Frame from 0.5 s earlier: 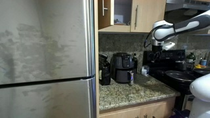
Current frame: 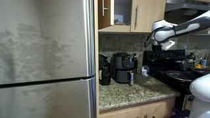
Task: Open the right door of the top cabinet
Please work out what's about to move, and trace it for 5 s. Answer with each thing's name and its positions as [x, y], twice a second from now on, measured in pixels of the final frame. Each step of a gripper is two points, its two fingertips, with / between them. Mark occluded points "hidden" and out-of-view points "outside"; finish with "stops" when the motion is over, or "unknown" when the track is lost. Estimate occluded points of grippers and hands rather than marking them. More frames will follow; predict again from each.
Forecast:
gripper: [158, 59]/[153, 63] [151, 48]/[144, 50] [148, 44]/[140, 45] [151, 36]/[142, 35] [144, 32]/[136, 30] [138, 32]/[130, 29] [147, 18]/[138, 15] [145, 21]/[137, 19] [142, 22]/[135, 19] [141, 22]/[134, 19] [138, 20]/[132, 17]

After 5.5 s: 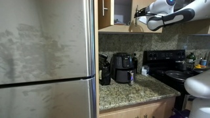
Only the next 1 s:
gripper: [138, 19]/[135, 17] [138, 20]/[135, 18] [144, 22]/[138, 17]

